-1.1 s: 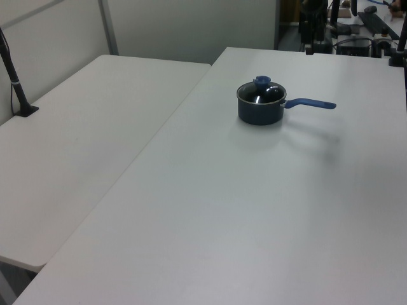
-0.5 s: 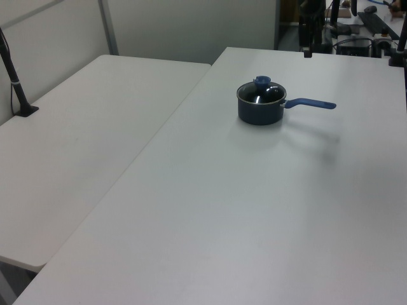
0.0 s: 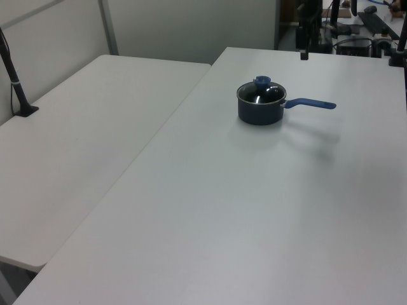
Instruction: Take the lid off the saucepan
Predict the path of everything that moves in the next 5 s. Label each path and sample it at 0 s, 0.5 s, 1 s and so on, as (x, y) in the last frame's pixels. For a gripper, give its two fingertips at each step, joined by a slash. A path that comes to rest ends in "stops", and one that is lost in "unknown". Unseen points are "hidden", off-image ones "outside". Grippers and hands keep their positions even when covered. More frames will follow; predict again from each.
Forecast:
glass lid with blue knob: (261, 91) (261, 91) (261, 91) (261, 91) (261, 91) (261, 91) (261, 91) (261, 91) (260, 86) (259, 84) (255, 101)
gripper: (314, 47)/(305, 60) (304, 50)/(294, 63) (285, 61)/(273, 71) (277, 64)/(264, 74) (269, 73)/(256, 83) (266, 77)/(254, 87) (266, 80)/(254, 90) (263, 82)/(255, 90) (263, 77)/(255, 84) (262, 71)/(254, 79) (255, 88)/(249, 97)

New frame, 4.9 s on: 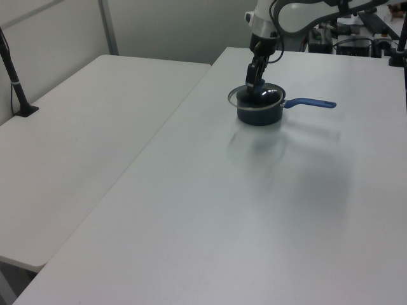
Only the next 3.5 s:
glass lid with blue knob: (256, 95) (252, 115) (248, 136) (245, 148) (244, 155) (243, 158) stops
gripper: (257, 84)/(250, 93) (252, 101)/(245, 110) (248, 125)/(241, 135) (244, 137)/(236, 147) (245, 144)/(238, 155) (246, 146)/(238, 157) (246, 140)/(235, 156) (269, 110)/(257, 125)

